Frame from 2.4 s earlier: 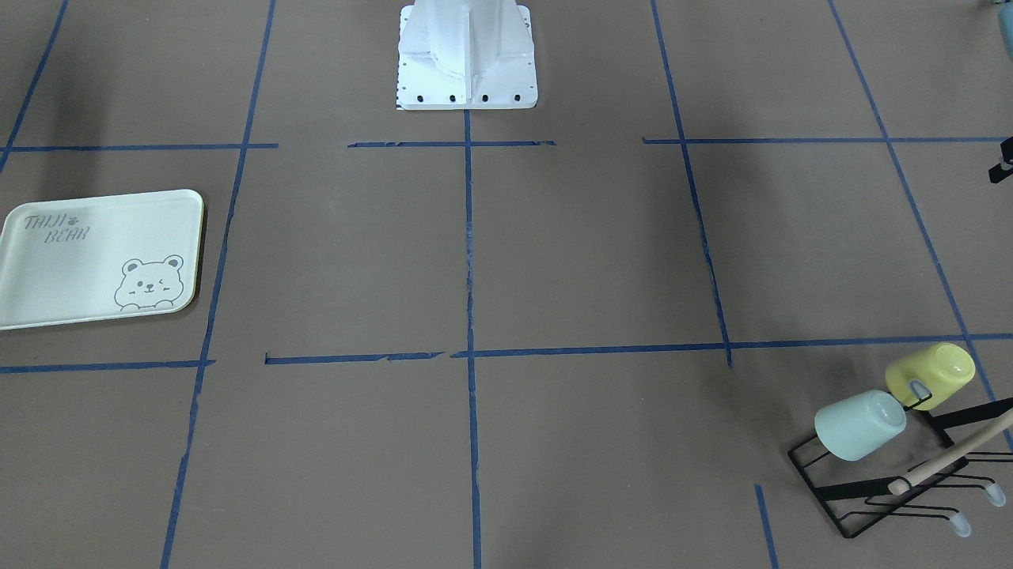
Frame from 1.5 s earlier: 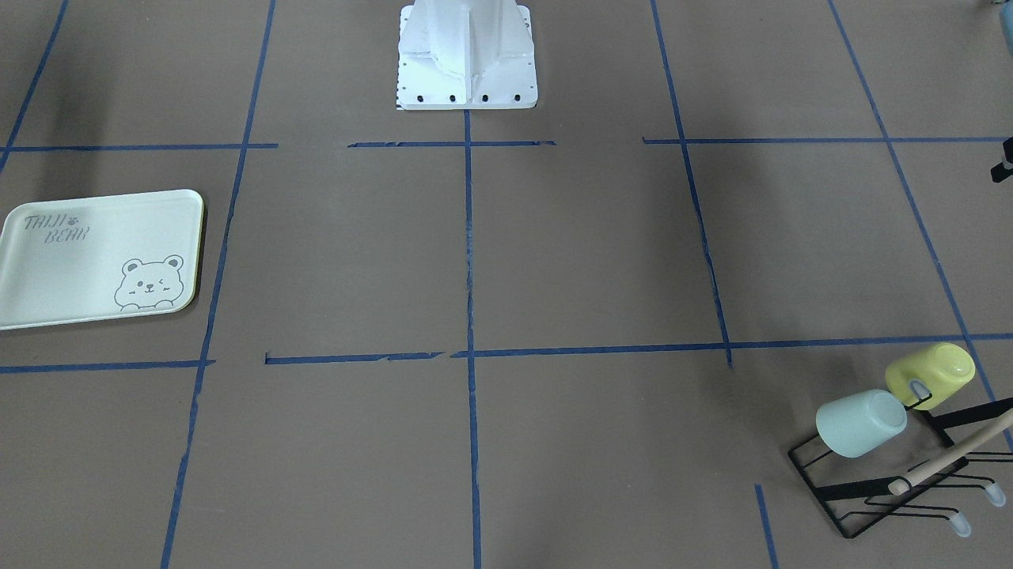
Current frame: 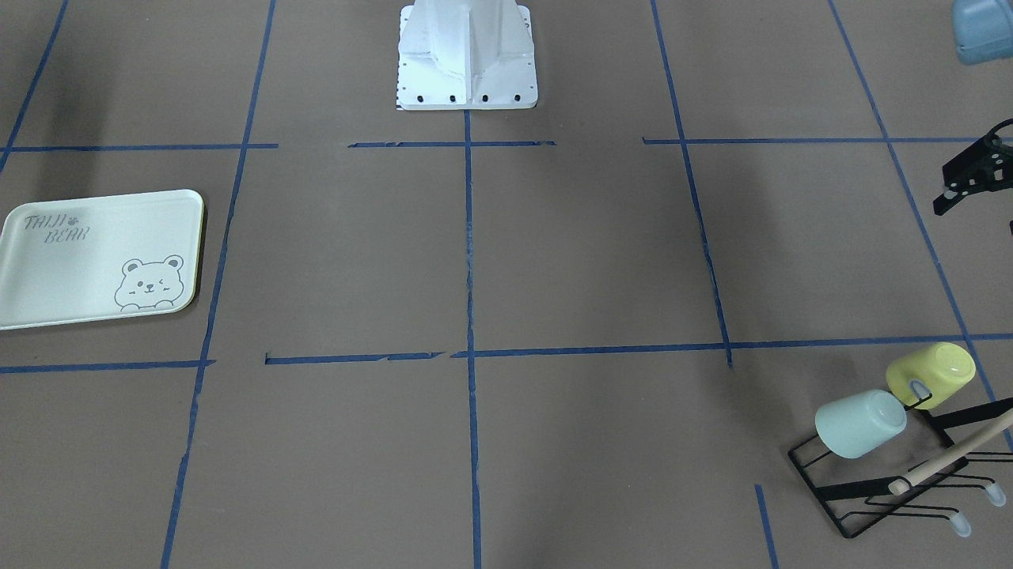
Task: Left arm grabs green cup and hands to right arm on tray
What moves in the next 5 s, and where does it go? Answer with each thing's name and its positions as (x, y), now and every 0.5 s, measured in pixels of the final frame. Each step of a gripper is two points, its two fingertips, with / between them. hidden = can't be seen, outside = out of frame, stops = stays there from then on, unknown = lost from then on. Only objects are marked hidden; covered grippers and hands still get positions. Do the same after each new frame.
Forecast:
pale green cup: (859, 425) (859, 425) (859, 425) (859, 425) (859, 425) (859, 425) (859, 425) (858, 430) (875, 434) (894, 422) (876, 383)
robot's left gripper: (1009, 231)/(939, 212) (964, 314)/(888, 296) (944, 394)/(869, 379) (911, 403)/(840, 391) (928, 417)/(854, 406) (923, 424)/(850, 413) (902, 422)/(832, 410) (897, 424)/(832, 414) (913, 429)/(861, 422) (931, 420)/(879, 410) (942, 381)/(887, 372)

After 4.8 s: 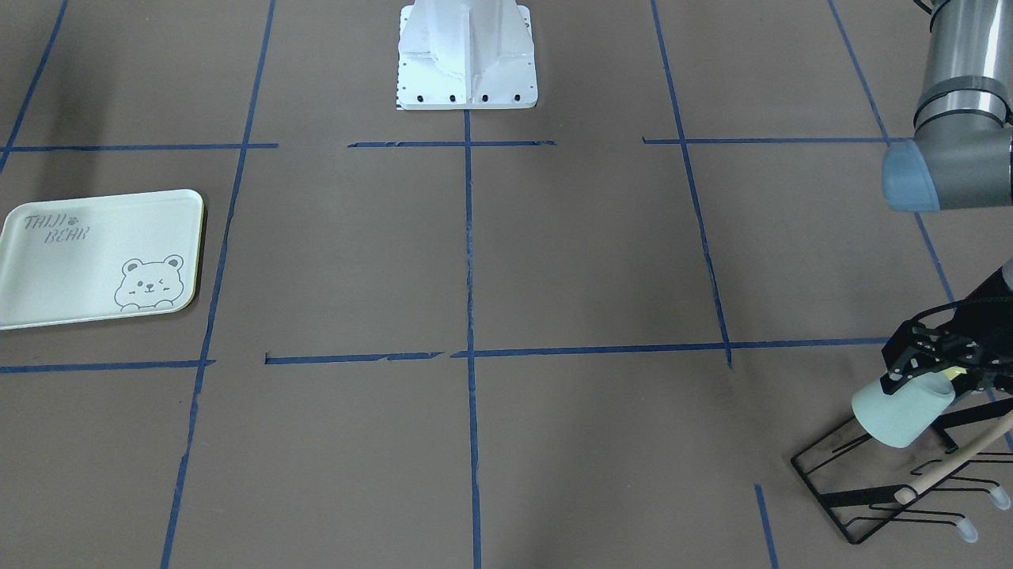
pale green cup: (902, 408) (845, 353) (788, 299) (721, 259) (643, 234) (598, 222) (561, 213) (525, 204) (494, 160) (464, 115) (446, 87)
robot's left gripper: (940, 399)/(886, 389) (931, 357)/(875, 347) (853, 298)/(806, 290) (751, 237)/(711, 229) (670, 219)/(633, 209) (612, 235)/(575, 226) (580, 237)/(550, 227) (550, 203)/(526, 189) (500, 156)/(483, 135) (479, 119)/(467, 96) (457, 81)/(447, 60)
robot's right gripper: outside outside outside outside outside outside (57, 238)/(15, 265) (173, 167)/(153, 200) (252, 89)/(251, 132) (295, 9)/(316, 65) outside/(356, 39)

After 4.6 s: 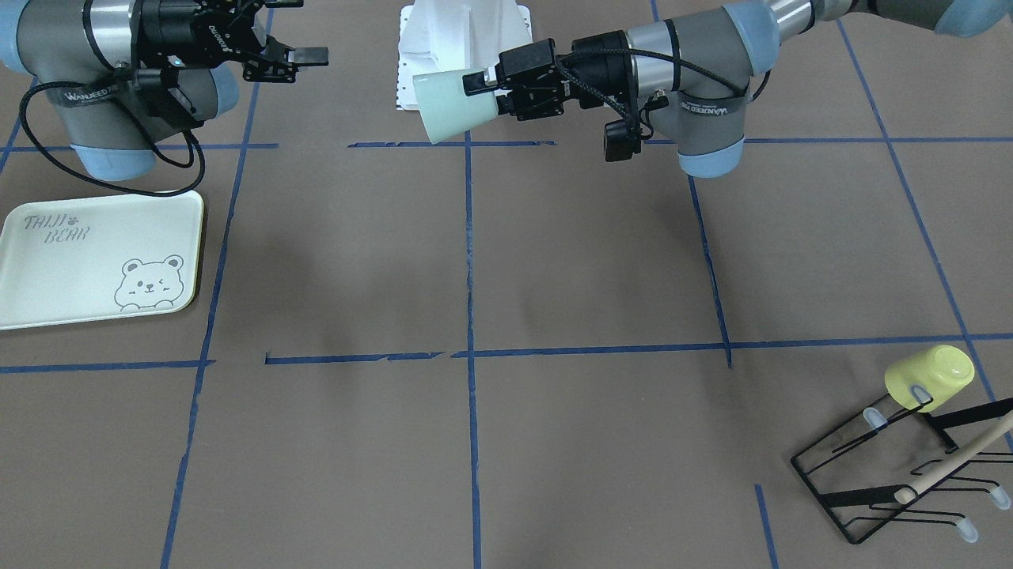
pale green cup: (456, 103) (443, 81) (429, 60) (416, 38) (412, 33) (410, 29) (407, 27) (404, 28) (335, 62) (266, 97) (189, 140)
robot's left gripper: (475, 109)/(464, 87) (451, 71)/(441, 51) (439, 53)/(430, 33) (435, 46)/(425, 26) (432, 40)/(422, 21) (430, 38)/(420, 18) (429, 37)/(419, 17) (432, 40)/(421, 16) (439, 42)/(427, 14) (442, 52)/(430, 25) (454, 112)/(438, 88)
robot's right gripper: outside/(329, 54) outside/(362, 36) outside/(369, 34) outside/(375, 34) outside/(387, 26) outside/(397, 13) outside/(393, 2) (385, 3)/(386, 5) (367, 6)/(368, 8) (283, 44)/(284, 46) (150, 139)/(150, 140)

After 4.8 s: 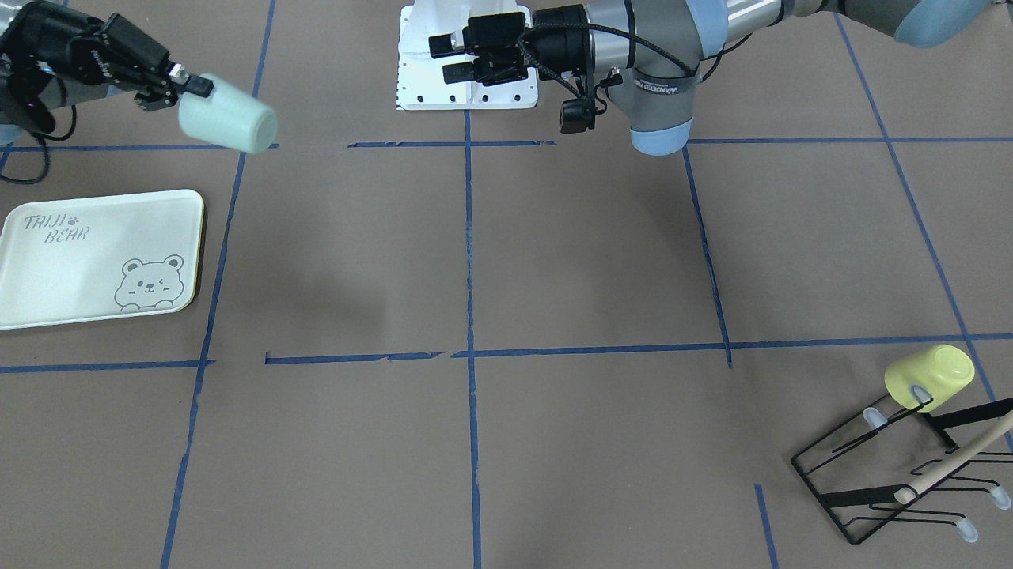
pale green cup: (228, 115) (143, 170) (59, 224) (46, 239) (57, 241) (67, 244) stops
robot's left gripper: (443, 77)/(430, 51) (495, 156)/(473, 136) (607, 220)/(571, 208) (706, 242)/(655, 240) (746, 228)/(688, 229) (747, 223)/(689, 223) (746, 220)/(687, 219) (746, 220)/(687, 219) (794, 221)/(729, 214) (949, 197)/(875, 181) outside/(967, 142)
robot's right gripper: (209, 94)/(210, 96) (81, 180)/(80, 181) (39, 220)/(38, 220) (53, 225)/(51, 225) (67, 217)/(65, 217) (82, 234)/(80, 234) (91, 237)/(85, 238) (107, 232)/(67, 239) (17, 213)/outside outside outside

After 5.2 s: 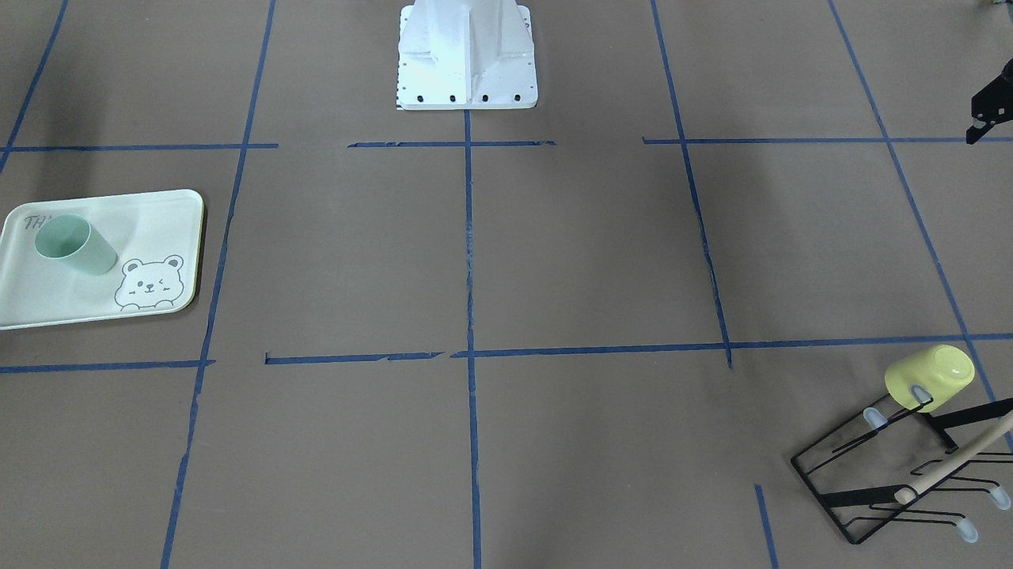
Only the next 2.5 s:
robot's left gripper: outside/(971, 140) outside/(959, 140) outside/(960, 132) outside/(1003, 125) outside/(1011, 132) outside

